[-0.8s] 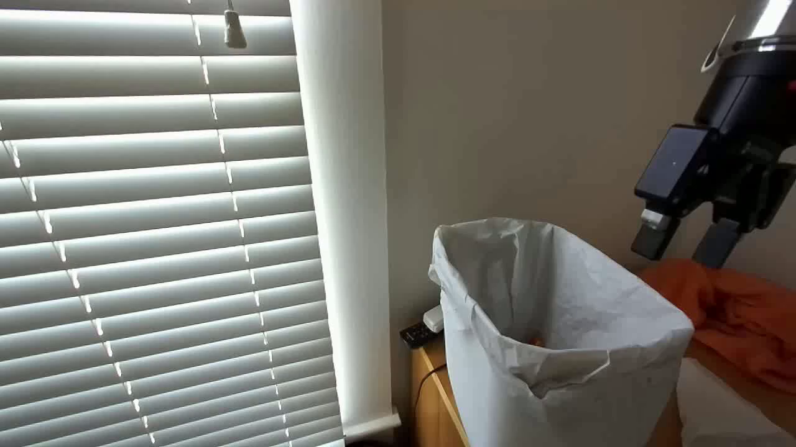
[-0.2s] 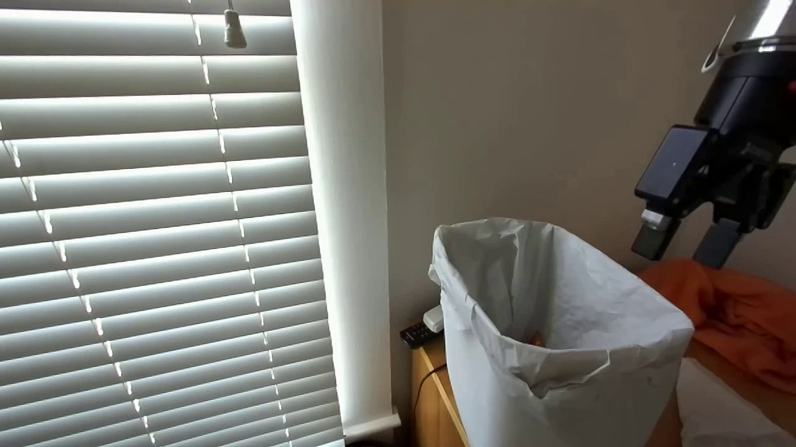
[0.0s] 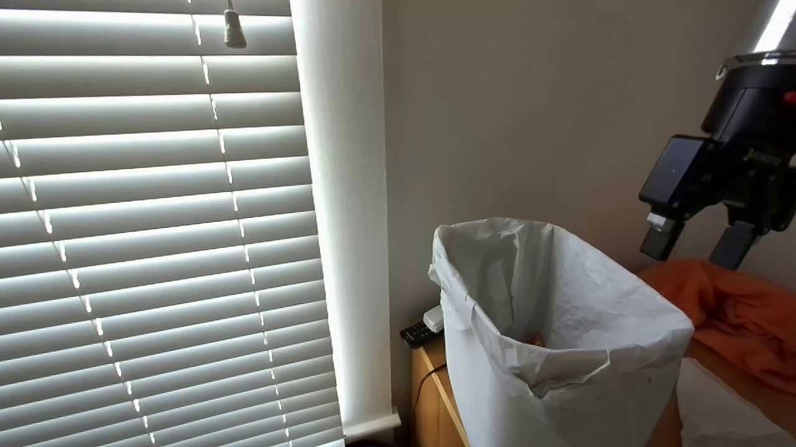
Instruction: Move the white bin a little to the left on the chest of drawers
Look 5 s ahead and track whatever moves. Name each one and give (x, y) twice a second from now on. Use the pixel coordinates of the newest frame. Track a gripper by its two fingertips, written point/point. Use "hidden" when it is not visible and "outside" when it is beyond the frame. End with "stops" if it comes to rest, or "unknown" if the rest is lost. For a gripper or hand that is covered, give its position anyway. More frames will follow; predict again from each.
white bin with liner: (556, 348) (556, 348) (556, 348) (556, 342) (556, 336) (555, 327) (552, 308) (559, 304) (572, 305) (582, 305) (592, 306)
gripper: (718, 266)/(654, 258) (727, 270)/(659, 261) (695, 289)/(631, 281) (657, 305)/(629, 301) (638, 298)/(635, 298) (636, 287)/(633, 286) (634, 275)/(631, 274) (633, 287)/(630, 285) (649, 281)/(646, 279) (663, 291)/(660, 289) (666, 304)/(653, 294)

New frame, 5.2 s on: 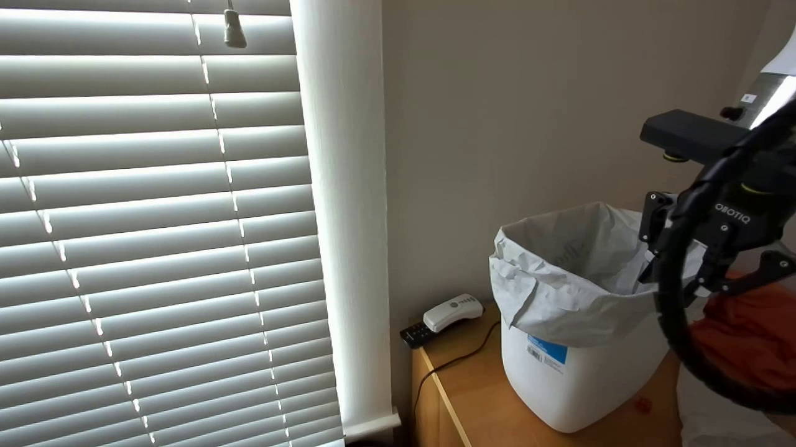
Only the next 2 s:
gripper: (675, 307)/(645, 285) (726, 272)/(653, 223) outside/(741, 158) outside/(731, 164) outside/(713, 172)

